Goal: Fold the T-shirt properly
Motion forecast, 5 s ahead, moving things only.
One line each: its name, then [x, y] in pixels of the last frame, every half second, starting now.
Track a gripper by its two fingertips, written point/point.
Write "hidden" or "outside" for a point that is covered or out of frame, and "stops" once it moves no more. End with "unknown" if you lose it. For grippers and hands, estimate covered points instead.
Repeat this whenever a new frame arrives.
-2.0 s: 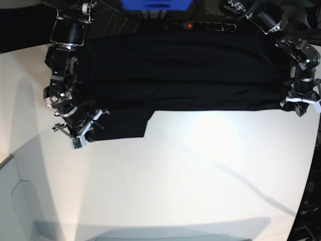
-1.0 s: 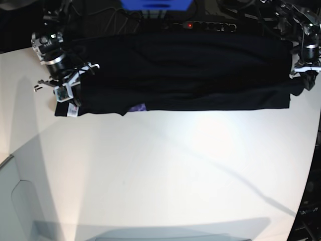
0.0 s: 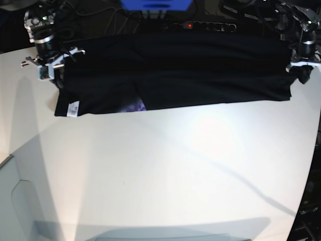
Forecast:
robot's left gripper: [303, 82]/[302, 82] [315, 84]/[315, 84] [312, 79]/[312, 79] [310, 74]/[302, 81] [301, 71]/[294, 79] [292, 76]/[284, 82] [292, 77]/[292, 77] [311, 74]/[300, 83] [294, 68]/[278, 79] [290, 70]/[282, 75] [287, 74]/[286, 75]
robot's right gripper: [62, 87]/[61, 87] [69, 86]/[67, 87] [72, 80]/[70, 80] [77, 73]/[64, 76] [76, 83]/[61, 85] [98, 77]/[84, 79] [99, 80]/[85, 82] stops

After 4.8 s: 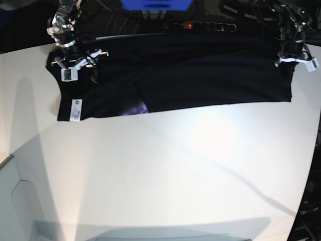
black T-shirt with sun print: [170, 74] [172, 77] [171, 80] [156, 81] [146, 81] [143, 82] [140, 82] stops
robot's left gripper: [288, 74]/[285, 76] [296, 73]/[295, 74] [295, 88]/[294, 89] [223, 94]/[221, 94] [178, 93]/[176, 93] [161, 90]/[160, 89] [165, 95]/[155, 90] [193, 109]/[179, 103] [232, 109]/[219, 107] [150, 80]/[139, 68] [221, 106]/[209, 100]
robot's right gripper: [99, 80]/[85, 82] [100, 84]/[87, 85] [101, 84]/[88, 85] [101, 84]/[88, 85] [101, 84]/[88, 85] [102, 85]/[88, 86] [102, 85]/[88, 87] stops

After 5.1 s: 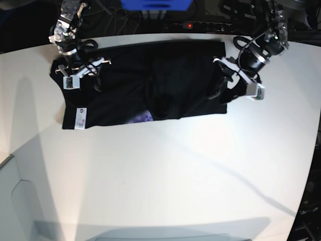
black T-shirt with sun print: [140, 82] [139, 82] [139, 80] [139, 80] [142, 84] [144, 86] [144, 87] [144, 88] [146, 86] [146, 87] [157, 88]
robot's left gripper: [220, 100]/[208, 94] [179, 81]/[169, 74] [187, 86]/[176, 78] [224, 83]/[213, 79] [230, 100]/[219, 97] [230, 100]/[219, 98] [230, 102]/[220, 99] [230, 102]/[220, 99] [231, 104]/[220, 102] [238, 118]/[226, 114] [254, 105]/[243, 104]
robot's right gripper: [102, 88]/[89, 89] [102, 88]/[89, 89] [102, 88]/[89, 89] [101, 89]/[88, 91] [91, 96]/[76, 98] [85, 98]/[72, 98] [78, 103]/[65, 102] [80, 105]/[68, 103] [80, 101]/[78, 101] [76, 108]/[73, 108] [112, 103]/[109, 104]

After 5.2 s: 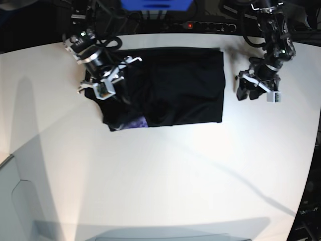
black T-shirt with sun print: [161, 87] [177, 88] [183, 91] [195, 92] stops
robot's left gripper: [249, 99]/[238, 99] [234, 100]/[224, 99] [234, 100]/[224, 99] [234, 100]/[224, 98] [235, 96]/[224, 95] [260, 93]/[243, 92] [283, 86]/[266, 88] [286, 86]/[270, 88] [303, 86]/[287, 89] [267, 88]/[248, 89] [234, 84]/[215, 81]
robot's right gripper: [130, 102]/[127, 103] [174, 110]/[172, 112] [195, 105]/[193, 107] [230, 98]/[228, 101] [233, 95]/[232, 97] [237, 94]/[231, 103] [214, 110]/[199, 123] [208, 68]/[197, 82] [219, 49]/[211, 67] [191, 87]/[179, 102] [179, 99]/[165, 111]

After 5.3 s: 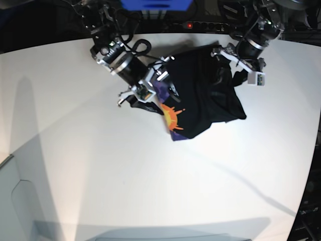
robot's left gripper: [232, 84]/[213, 81] [223, 74]/[223, 74] [224, 60]/[224, 60] [234, 54]/[234, 54] [243, 59]/[227, 58] [227, 81]/[211, 77] [218, 72]/[216, 72] [224, 65]/[223, 65] [226, 51]/[219, 52] [220, 50]/[202, 45] [249, 52]/[229, 50]

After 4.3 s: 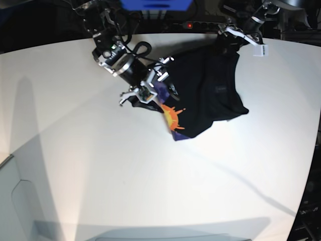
black T-shirt with sun print: [199, 88] [199, 88] [199, 88] [199, 88] [199, 88] [191, 92] [181, 97] [146, 107] [129, 108] [116, 108] [119, 107]
robot's left gripper: [228, 51]/[216, 52] [235, 48]/[216, 45] [255, 69]/[235, 67] [244, 85]/[225, 84] [234, 81]/[218, 82] [218, 84]/[216, 85] [201, 100]/[199, 99] [163, 123]/[162, 120] [124, 122]/[124, 118] [121, 132]/[123, 119] [121, 169]/[119, 148]
robot's right gripper: [178, 98]/[165, 110] [178, 98]/[165, 110] [179, 102]/[166, 114] [174, 110]/[160, 121] [169, 112]/[154, 123] [158, 120]/[143, 130] [134, 129]/[118, 137] [85, 134]/[69, 135] [60, 124]/[45, 122] [56, 122]/[41, 120] [59, 122]/[45, 119]

